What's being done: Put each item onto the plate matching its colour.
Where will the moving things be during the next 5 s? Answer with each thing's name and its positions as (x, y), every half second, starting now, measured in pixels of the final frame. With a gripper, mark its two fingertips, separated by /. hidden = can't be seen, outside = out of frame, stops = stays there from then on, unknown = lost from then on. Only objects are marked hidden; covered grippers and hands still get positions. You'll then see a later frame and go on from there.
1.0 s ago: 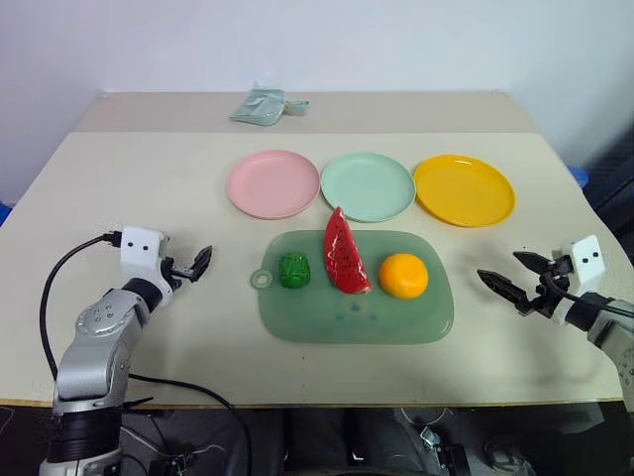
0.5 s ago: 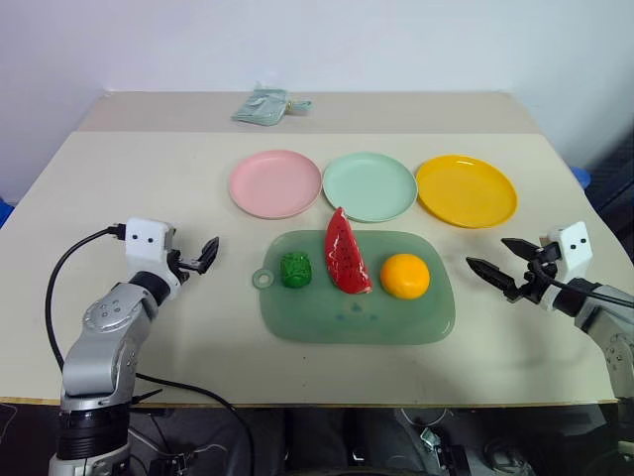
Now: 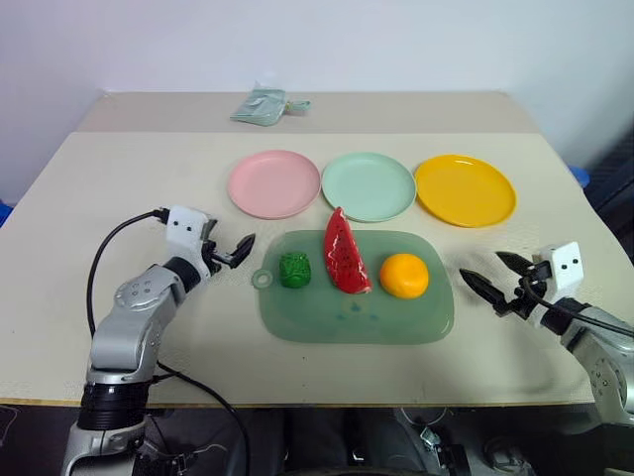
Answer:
green toy vegetable: (294, 270) (294, 270) (294, 270) (294, 270) (294, 270) (279, 223) (363, 180) (351, 197) stops
red watermelon slice: (344, 255) (344, 255) (344, 255) (344, 255) (344, 255) (344, 255) (342, 256) (353, 261) (353, 253) (353, 253) (361, 259)
left gripper: (216, 220)/(255, 234) (237, 229)/(270, 248) (240, 228)/(272, 250) (266, 251)/(291, 284) (286, 251)/(314, 284) (269, 211)/(299, 230) (361, 167)/(376, 185) (351, 149)/(384, 161) (290, 179)/(322, 193) (329, 209)/(364, 232) (350, 232)/(380, 254)
right gripper: (495, 252)/(459, 269) (489, 223)/(452, 245) (455, 193)/(419, 226) (390, 224)/(367, 271) (363, 235)/(340, 282) (371, 229)/(344, 273) (411, 181)/(372, 213) (416, 190)/(375, 223) (430, 210)/(395, 248) (427, 222)/(396, 260) (422, 231)/(393, 270)

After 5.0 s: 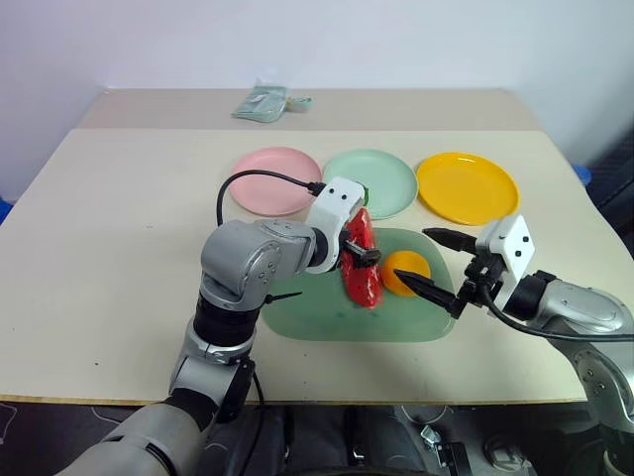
red watermelon slice: (361, 259) (368, 257) (367, 256) (366, 252) (346, 228) (319, 188) (303, 169) stops
orange fruit: (406, 274) (406, 274) (408, 275) (415, 280) (419, 283) (419, 283) (419, 283) (419, 283) (437, 225) (467, 185) (473, 186)
left gripper: (350, 232)/(380, 254) (339, 220)/(371, 239) (347, 233)/(375, 256) (345, 240)/(364, 258) (329, 224)/(342, 239) (304, 182)/(322, 198) (275, 157)/(304, 168) (290, 235)/(312, 271) (299, 236)/(321, 272) (263, 238)/(292, 267) (193, 235)/(231, 253)
right gripper: (422, 231)/(393, 270) (424, 231)/(394, 270) (428, 230)/(399, 269) (429, 234)/(400, 273) (429, 236)/(400, 275) (418, 235)/(388, 274) (438, 236)/(404, 271) (436, 261)/(405, 294) (457, 210)/(422, 238) (480, 192)/(444, 215) (476, 226)/(442, 254)

